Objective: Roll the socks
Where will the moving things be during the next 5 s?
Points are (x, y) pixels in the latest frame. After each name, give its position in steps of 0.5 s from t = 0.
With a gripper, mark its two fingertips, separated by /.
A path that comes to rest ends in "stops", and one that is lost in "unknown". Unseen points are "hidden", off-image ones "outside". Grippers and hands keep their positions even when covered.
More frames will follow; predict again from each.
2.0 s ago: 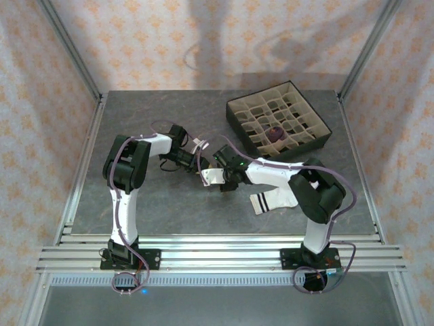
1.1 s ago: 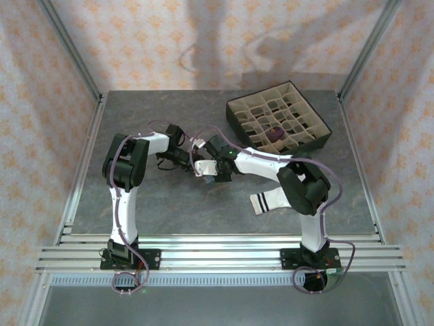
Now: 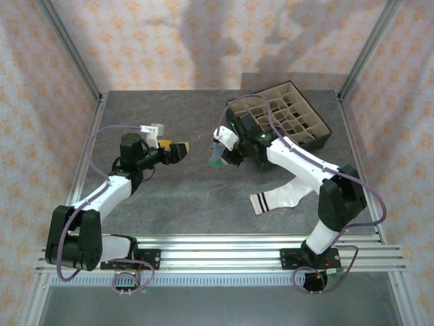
rolled blue sock: (218, 155) (216, 156) (216, 158) (218, 163) (218, 161) (213, 154) (207, 152) (197, 152) (199, 148) (223, 138) (240, 133)
green divided organizer box: (278, 124) (278, 124) (278, 124) (278, 124) (278, 124) (278, 124) (278, 124) (253, 129) (224, 137) stops
rolled purple sock: (275, 134) hidden hidden hidden hidden hidden (273, 134) (247, 139) (218, 146) (216, 145) hidden
robot's left gripper: (172, 142)/(187, 144) (201, 140)/(213, 159) (205, 145)/(215, 167) (214, 154)/(216, 169) (215, 163)/(215, 163) (210, 152)/(210, 152) (203, 153)/(203, 154) (191, 156)/(191, 156) (187, 157)/(187, 157) (222, 140)/(222, 140) (237, 137)/(237, 137)
robot's right gripper: (225, 156)/(226, 153) (222, 159)/(224, 157) (220, 163)/(221, 161) (223, 171)/(222, 169) (223, 171)/(222, 167) (228, 157)/(233, 147) (240, 139)/(252, 134) (205, 140)/(215, 136) (198, 126)/(208, 121) (259, 126)/(271, 125) (267, 132)/(278, 133)

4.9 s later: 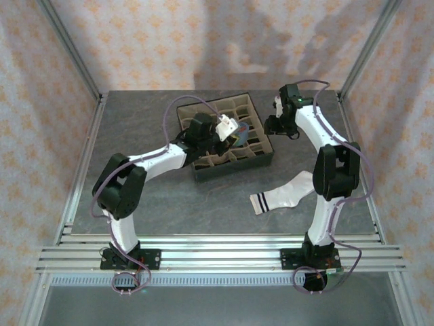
rolled blue sock: (240, 133) (239, 134) (235, 137) (233, 138) (234, 139) stops
white sock with black stripes: (285, 194) (285, 194) (285, 194) (285, 194) (285, 194) (285, 194) (285, 194) (285, 194) (285, 194) (285, 194) (273, 200)
robot's left gripper: (236, 136)/(236, 136) (235, 136)/(235, 136) (230, 139)/(230, 139) (229, 142)/(229, 143) (229, 140)/(229, 140) (227, 141)/(232, 148) (217, 121)/(226, 133) (216, 130)/(224, 141) (207, 163)/(215, 174) (206, 171)/(214, 182) (209, 183)/(214, 195)
robot's right gripper: (268, 132)/(280, 133) (266, 130)/(275, 131) (266, 130)/(274, 131) (265, 130)/(274, 130) (265, 130)/(273, 130) (265, 130)/(273, 130) (265, 128)/(274, 128) (269, 131)/(280, 131) (259, 199)/(268, 197) (249, 205)/(259, 202) (248, 207)/(248, 207)

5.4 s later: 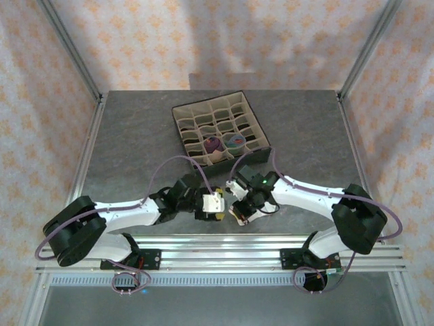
rolled blue sock: (235, 142) (235, 142) (235, 142) (235, 142) (232, 135) (228, 129) (225, 125) (223, 123) stops
white sock with black stripes: (261, 206) (261, 205) (261, 205) (260, 204) (254, 196) (247, 187) (246, 181) (248, 176) (251, 171) (252, 169) (250, 167)
green divided organizer box: (221, 136) (221, 136) (221, 136) (221, 136) (215, 131) (209, 127) (205, 124) (203, 122) stops
rolled purple sock: (213, 145) (213, 145) (213, 145) (213, 145) (210, 140) (206, 136) (204, 134) (202, 132) stops
robot's left gripper: (223, 195)/(224, 213) (229, 204)/(228, 217) (233, 206)/(233, 213) (232, 209)/(232, 209) (232, 209)/(232, 209) (231, 208)/(231, 208) (236, 197)/(236, 197) (238, 199)/(238, 199) (240, 197)/(240, 197) (242, 192)/(242, 192) (242, 192)/(242, 192)
robot's right gripper: (238, 214)/(238, 214) (236, 215)/(236, 215) (236, 214)/(236, 214) (242, 196)/(252, 193) (262, 188)/(270, 188) (251, 167)/(254, 168) (237, 155)/(245, 154) (246, 175)/(256, 175) (249, 188)/(259, 189) (247, 188)/(256, 189) (251, 187)/(253, 188)

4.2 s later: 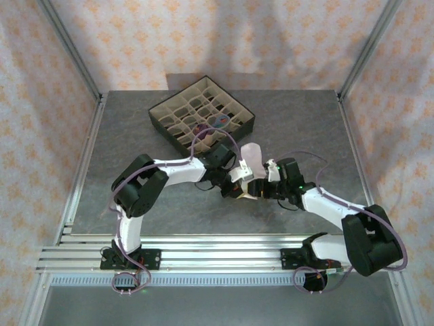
robot's left gripper: (243, 194)/(243, 194) (242, 192)/(242, 192) (242, 190)/(243, 191) (235, 186)/(236, 194) (244, 185)/(244, 192) (245, 185)/(245, 192) (248, 192)/(248, 192) (246, 195)/(246, 195) (245, 193)/(245, 193) (243, 190)/(243, 190) (242, 190)/(242, 190)
robot's right gripper: (248, 188)/(258, 189) (246, 188)/(254, 189) (252, 185)/(252, 185) (253, 182)/(253, 182) (252, 183)/(252, 183) (252, 183)/(252, 183) (257, 181)/(265, 185) (259, 184)/(262, 186) (249, 187)/(254, 189) (247, 187)/(253, 188) (244, 185)/(251, 186)

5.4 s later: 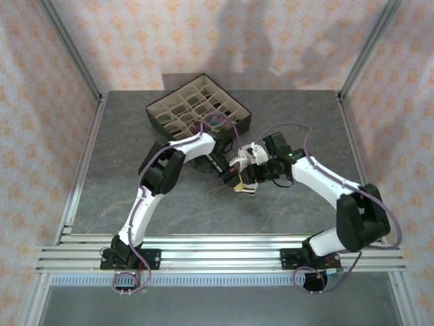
robot's left gripper: (241, 188)/(241, 188) (241, 188)/(241, 188) (240, 187)/(240, 187) (237, 190)/(237, 190) (229, 180)/(231, 185) (234, 179)/(236, 188) (239, 185)/(240, 186) (242, 183)/(242, 183) (242, 182)/(243, 183) (237, 184)/(238, 193) (242, 186)/(242, 195)
robot's right gripper: (242, 179)/(251, 177) (247, 196)/(254, 188) (246, 195)/(253, 186) (248, 195)/(249, 195) (244, 198)/(245, 198) (248, 199)/(249, 199) (246, 199)/(250, 197) (247, 183)/(257, 183) (251, 186)/(253, 187) stops

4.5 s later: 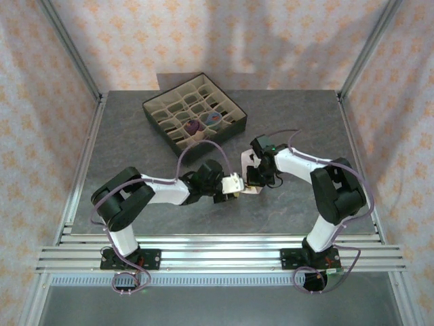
white sock with black stripes: (252, 172) (252, 172) (253, 173) (245, 178) (242, 184) (240, 185) (239, 184) (238, 183) (236, 181) (233, 180) (231, 179)
robot's left gripper: (236, 184)/(238, 192) (242, 186)/(241, 195) (245, 188)/(245, 188) (235, 196)/(235, 196) (236, 203)/(236, 203) (237, 201)/(237, 201) (239, 198)/(239, 198) (235, 192)/(236, 195) (236, 190)/(237, 199) (238, 188)/(239, 197) (239, 192)/(239, 192)
robot's right gripper: (251, 186)/(251, 186) (251, 186)/(251, 186) (249, 185)/(256, 186) (250, 180)/(254, 181) (242, 180)/(247, 181) (252, 185)/(258, 188) (244, 192)/(250, 193) (245, 189)/(246, 189) (244, 188)/(244, 188) (243, 188)/(243, 188) (246, 183)/(253, 186)

